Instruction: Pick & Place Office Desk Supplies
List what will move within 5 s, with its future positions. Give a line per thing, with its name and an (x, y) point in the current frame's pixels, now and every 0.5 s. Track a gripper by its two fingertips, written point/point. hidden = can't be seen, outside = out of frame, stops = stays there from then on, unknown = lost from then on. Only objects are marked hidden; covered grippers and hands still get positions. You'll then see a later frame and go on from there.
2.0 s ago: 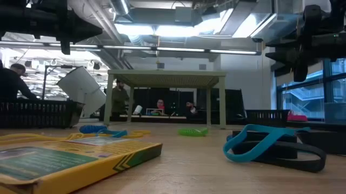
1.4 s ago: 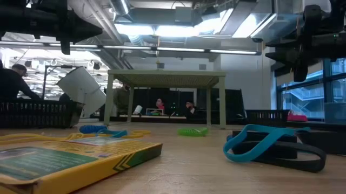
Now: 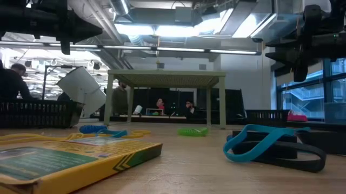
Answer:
robot's left gripper: (102, 31)/(103, 31) (102, 32)/(102, 32) (102, 32)/(102, 32) (103, 25)/(103, 23) (112, 23)/(111, 15) (118, 37)/(118, 28) (118, 39)/(119, 29) stops
robot's right gripper: (265, 45)/(265, 55) (266, 50)/(267, 59) (266, 49)/(267, 58) (266, 47)/(267, 56) (274, 53)/(278, 61) (268, 32)/(270, 39) (263, 67)/(265, 72) (291, 108)/(283, 110) (289, 130)/(282, 130) (282, 140)/(272, 139) (267, 137)/(265, 136)

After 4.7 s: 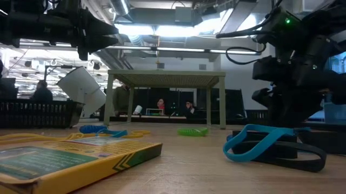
red spiral hair tie: hidden hidden hidden (252, 102) (240, 114) (227, 126) (225, 129) (224, 129) (223, 129) (222, 115) (214, 77)
robot's left gripper: (118, 40)/(119, 31) (118, 41)/(119, 32) (118, 41)/(119, 32) (118, 41)/(119, 32) (118, 41)/(119, 32) (118, 44)/(119, 35) (118, 45)/(119, 37) stops
robot's right gripper: (277, 139)/(269, 138) (260, 133)/(259, 133) (245, 106)/(244, 105) (260, 76)/(259, 76) (259, 77)/(259, 77) (248, 80)/(247, 82) (238, 112)/(231, 111) (231, 135)/(227, 131) (231, 137)/(229, 135) (232, 130)/(232, 130) (216, 71)/(216, 71)

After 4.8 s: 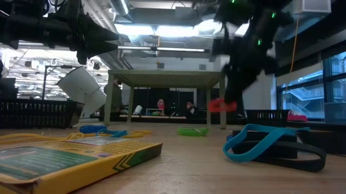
red spiral hair tie: (222, 106) (212, 49) (229, 38) (253, 72) hidden hidden hidden hidden hidden hidden hidden
robot's right gripper: (224, 101)/(224, 101) (210, 36)/(210, 36) (227, 31)/(228, 32) (257, 74)/(257, 74) (262, 100)/(263, 100) (260, 100)/(264, 100) (255, 88)/(258, 93) (291, 104)/(289, 108) (298, 120)/(294, 122) (285, 135)/(290, 137) (281, 137)/(285, 138)

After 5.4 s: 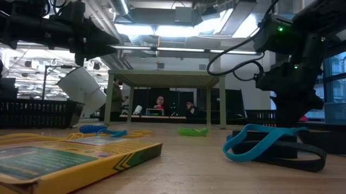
blue rubber band: (296, 131) (256, 114) (206, 60) (191, 36) (190, 29) (192, 27) (179, 26) hidden hidden hidden hidden
robot's left gripper: (117, 50)/(119, 42) (119, 39)/(118, 31) (134, 21)/(131, 13) (170, 22)/(170, 19) (191, 23)/(192, 20) (191, 23)/(191, 23) (191, 24)/(191, 24) (125, 31)/(125, 31) outside outside outside
robot's right gripper: (282, 137)/(282, 137) (246, 105)/(246, 105) (204, 48)/(204, 49) (192, 22)/(192, 22) (193, 15)/(193, 15) (193, 13)/(193, 13) (197, 8)/(193, 22) (220, 21)/(214, 36) (216, 35)/(213, 44) stops

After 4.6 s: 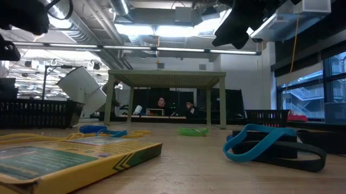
blue rubber band: hidden hidden hidden hidden hidden hidden hidden hidden (197, 69) (176, 45) (175, 45)
robot's left gripper: outside outside outside outside (104, 41)/(103, 34) (118, 36)/(119, 30) (127, 39)/(130, 35) (133, 47)/(136, 43) (144, 66)/(147, 64) (165, 42)/(170, 38) (165, 45)/(169, 40)
robot's right gripper: (216, 36)/(213, 44) (216, 36)/(213, 45) (224, 44)/(221, 53) (273, 81)/(277, 87) (305, 117)/(311, 118) (314, 140)/(315, 136) (313, 141)/(312, 141) (264, 119)/(264, 119) (179, 50)/(179, 50) (172, 39)/(172, 39) (172, 39)/(172, 39)

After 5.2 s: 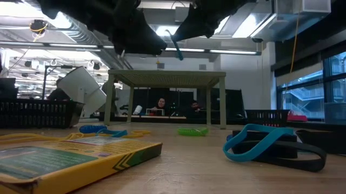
blue rubber band: (175, 45) (175, 45) (171, 44) (150, 50) (138, 54) hidden hidden hidden hidden hidden hidden
robot's left gripper: (161, 53)/(166, 48) (167, 41)/(172, 35) (169, 39)/(169, 39) (167, 44)/(167, 44) (82, 26)/(82, 26) outside outside (33, 34)/(22, 15) (103, 55)/(102, 50) (114, 53)/(114, 50) (119, 48)/(119, 44)
robot's right gripper: (172, 39)/(172, 39) (170, 36)/(170, 36) (170, 36)/(170, 36) (172, 33)/(174, 36) (197, 45)/(197, 50) (197, 45)/(197, 49) (197, 45)/(197, 50) (197, 45)/(197, 50) (198, 68)/(200, 73) (210, 116)/(202, 118) (200, 136)/(192, 132)

